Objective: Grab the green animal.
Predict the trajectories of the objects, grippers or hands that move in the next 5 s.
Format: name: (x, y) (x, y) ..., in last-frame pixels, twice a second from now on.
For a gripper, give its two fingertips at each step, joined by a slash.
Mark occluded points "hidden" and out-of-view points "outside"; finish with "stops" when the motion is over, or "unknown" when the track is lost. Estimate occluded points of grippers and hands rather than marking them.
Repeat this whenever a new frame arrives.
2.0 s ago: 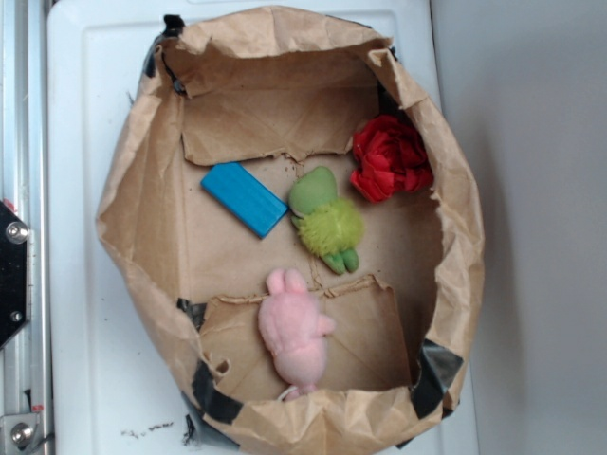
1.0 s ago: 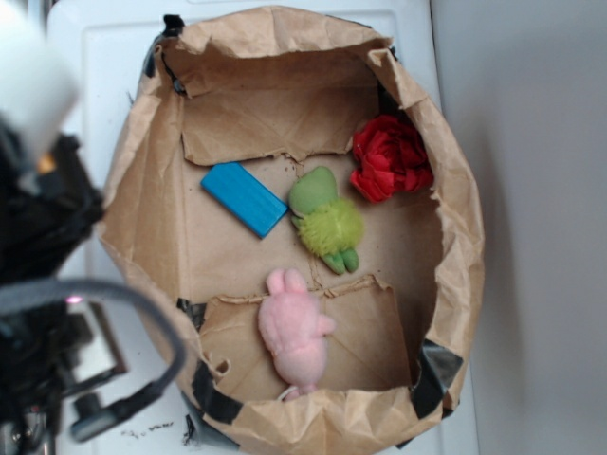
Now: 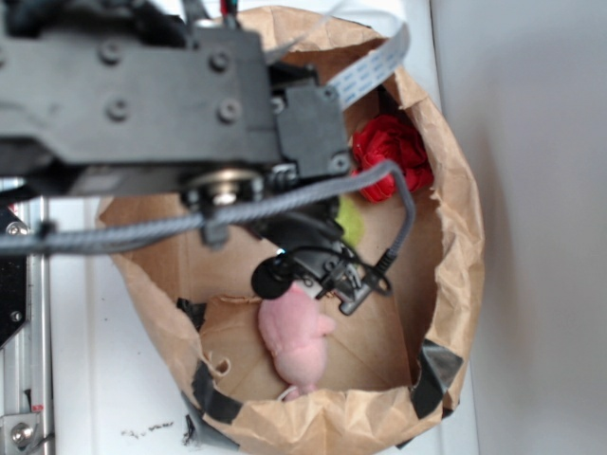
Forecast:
black robot gripper: (318, 282)/(251, 142) (375, 284)/(319, 138) (308, 311)/(294, 152) (272, 302)/(273, 147) (266, 302)/(296, 152) (270, 304)/(325, 159) (267, 301)/(334, 162) (258, 292)/(340, 164) (249, 282)/(346, 166) (286, 274)/(373, 169) (316, 277)/(395, 179)

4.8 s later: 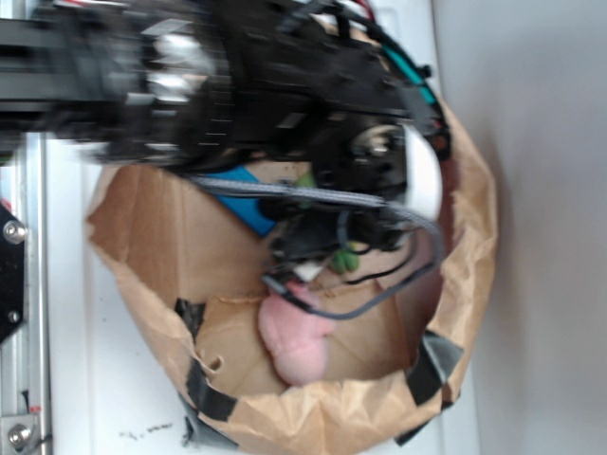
black robot gripper: (308, 268)/(389, 171) (328, 290)/(405, 190) (338, 294)/(410, 196) (344, 294)/(414, 197) (334, 286)/(400, 194) (330, 284)/(403, 189) (284, 261)/(371, 162) (249, 219)/(342, 122) (234, 214)/(327, 116) (222, 222)/(315, 122) (211, 229)/(304, 128)

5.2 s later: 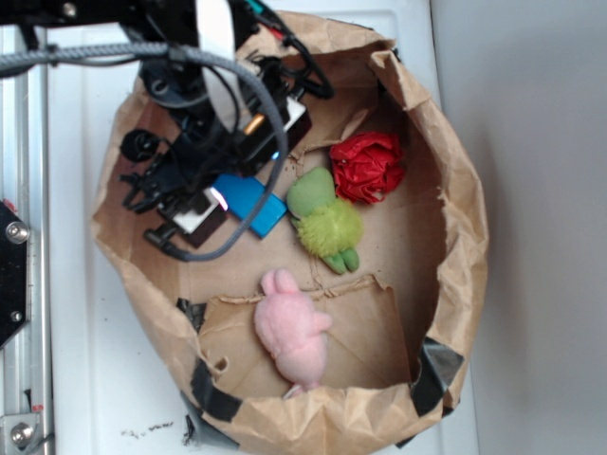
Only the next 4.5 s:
red crumpled paper ball: (367, 167) (367, 167) (367, 167) (367, 167) (367, 167) hidden (377, 147) (377, 147) (373, 149) (369, 151)
pink plush bunny: (292, 332) (292, 332) (292, 332) (292, 332) (292, 332) (296, 335) (303, 341) stops
black robot gripper: (206, 232)/(299, 130) (227, 247)/(321, 151) (243, 256)/(338, 164) (264, 259)/(353, 168) (287, 266)/(369, 176) (299, 275)/(372, 185) (308, 282)/(370, 194) (306, 279)/(364, 202) (295, 271)/(343, 210) (285, 262)/(322, 217)

